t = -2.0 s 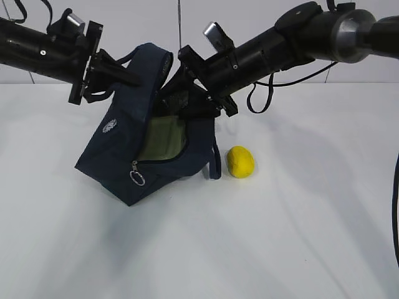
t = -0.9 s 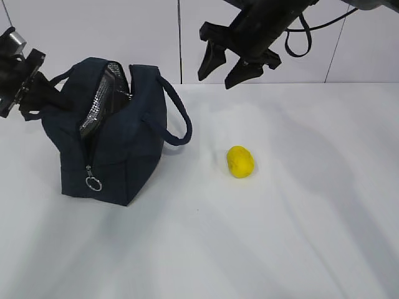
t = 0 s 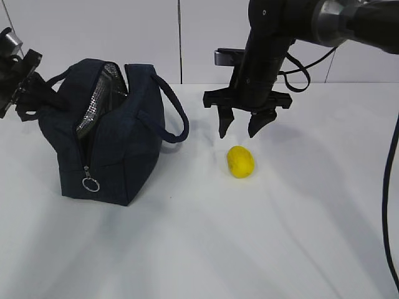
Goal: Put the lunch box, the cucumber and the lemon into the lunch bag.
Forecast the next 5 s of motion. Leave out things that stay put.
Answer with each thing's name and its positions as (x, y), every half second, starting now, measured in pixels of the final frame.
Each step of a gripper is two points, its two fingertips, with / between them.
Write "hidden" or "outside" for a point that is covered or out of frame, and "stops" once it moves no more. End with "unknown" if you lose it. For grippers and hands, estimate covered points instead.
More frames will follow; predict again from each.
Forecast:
yellow lemon: (240, 162) (240, 162) (240, 161) (242, 161) (237, 162) (223, 154) (182, 103) (137, 77) (124, 76) (120, 78) (115, 86)
robot's left gripper: (68, 110)/(68, 110) (66, 112)/(66, 112) (66, 113)/(66, 113) (66, 113)/(66, 113) (66, 113)/(66, 113) (69, 109)/(69, 109) (77, 94)/(77, 94) stops
robot's right gripper: (221, 135)/(247, 135) (223, 154)/(248, 154) (225, 162)/(250, 161) (228, 162)/(252, 160) (226, 166)/(247, 165) (210, 160)/(230, 162) (178, 96)/(200, 106) (124, 68)/(142, 85) (109, 69)/(126, 86) (105, 65)/(123, 81) (104, 64)/(128, 85)

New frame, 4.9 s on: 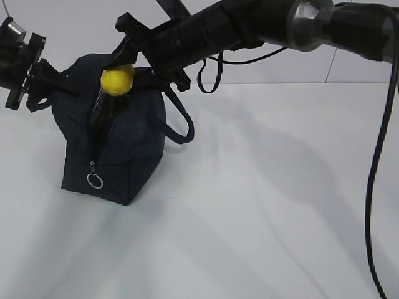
navy lunch bag: (111, 128) (111, 128) (111, 128) (111, 128) (111, 128) (111, 128) (111, 128) (112, 128) (121, 129) (161, 129) (201, 130)
yellow lemon: (117, 79) (107, 109) (100, 131) (100, 131) (100, 131) (100, 131) (100, 131) (101, 132) (103, 133) hidden hidden
green lunch box: hidden hidden hidden hidden hidden hidden hidden hidden hidden (169, 140) (207, 139)
robot's left gripper: (80, 94)/(80, 94) (80, 94)/(80, 94) (79, 95)/(79, 95) (79, 97)/(79, 97) (80, 95)/(80, 95) (80, 94)/(80, 94) (80, 94)/(80, 94) (80, 94)/(80, 94) (97, 95)/(97, 95) (141, 86)/(141, 86) (186, 94)/(186, 94)
robot's right gripper: (105, 65)/(127, 84) (103, 64)/(129, 85) (105, 82)/(130, 98) (144, 77)/(172, 85) (145, 91)/(172, 99) (140, 96)/(166, 104) (137, 98)/(163, 108) (147, 102)/(158, 106) (160, 111)/(161, 111) (209, 104)/(210, 103) (248, 94)/(249, 93)

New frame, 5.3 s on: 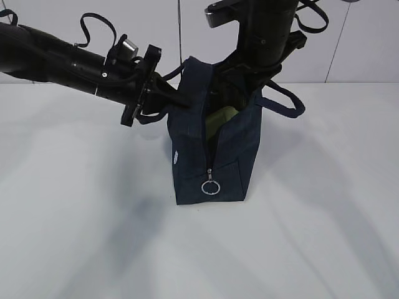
robot's left gripper: (191, 108)/(191, 108) (192, 106)/(194, 103) (182, 105)/(188, 89) (143, 85)/(151, 72) (84, 99)/(95, 95) (65, 84)/(78, 83) (60, 65)/(74, 65) (41, 46)/(55, 45) stops
robot's right gripper: (252, 91)/(253, 91) (250, 92)/(253, 91) (240, 85)/(261, 77) (249, 44)/(274, 36) (255, 6)/outside outside (305, 68)/(335, 59) (290, 122)/(316, 112) (268, 140)/(292, 131) (247, 181)/(267, 168) (231, 193)/(251, 181)

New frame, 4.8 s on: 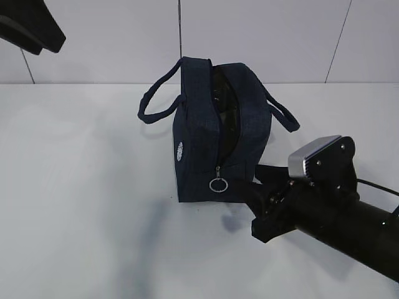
robot's right gripper: (234, 188)/(254, 176) (221, 194)/(240, 182) (218, 191)/(237, 180) (214, 192)/(232, 178) (216, 189)/(232, 174) (217, 193)/(230, 181) (213, 203)/(225, 189) (205, 195)/(218, 182) (205, 196)/(217, 182) (207, 193)/(219, 181) (211, 189)/(217, 182)

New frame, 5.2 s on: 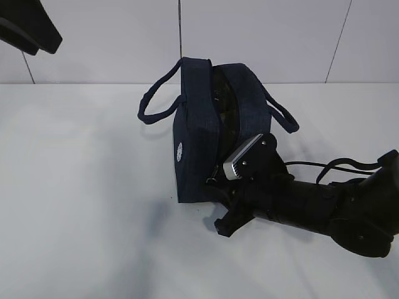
navy lunch bag: (219, 130) (220, 129) (221, 129) (223, 128) (223, 128) (222, 127) (221, 126) (220, 125) (219, 124) stops
robot's left gripper: (39, 47)/(54, 45) (39, 47)/(54, 45) (39, 47)/(54, 45) (50, 58)/(65, 57) (54, 60)/(69, 59) (62, 62)/(77, 61) (70, 73)/(86, 75) (99, 139)/(112, 144) (131, 138)/(143, 145) (163, 148)/(174, 157) (173, 142)/(190, 153)
robot's right gripper: (212, 187)/(216, 183) (217, 187)/(217, 186) (226, 179)/(226, 179) (236, 170)/(237, 169) (245, 168)/(246, 168) (245, 151)/(246, 150) (240, 130)/(241, 130) (239, 126)/(240, 125) (232, 93)/(233, 93) (235, 90)/(236, 90) (239, 88)/(240, 88)

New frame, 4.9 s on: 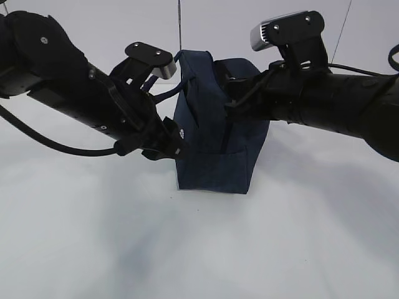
robot's left gripper: (173, 144)/(187, 154) (184, 150)/(202, 162) (187, 142)/(207, 151) (195, 143)/(215, 152) (204, 137)/(219, 143) (212, 145)/(213, 145) (210, 149)/(211, 149) (207, 151)/(207, 152) (205, 153)/(206, 153) (205, 158)/(205, 158) (203, 162)/(204, 162)
robot's right gripper: (238, 88)/(239, 88) (242, 86)/(243, 86) (245, 85)/(245, 85) (245, 85)/(246, 85) (245, 85)/(246, 85) (245, 85)/(246, 84) (241, 77)/(242, 77) (236, 63)/(237, 63) (242, 47)/(243, 48) (236, 41)/(237, 41) (245, 43)/(246, 44)

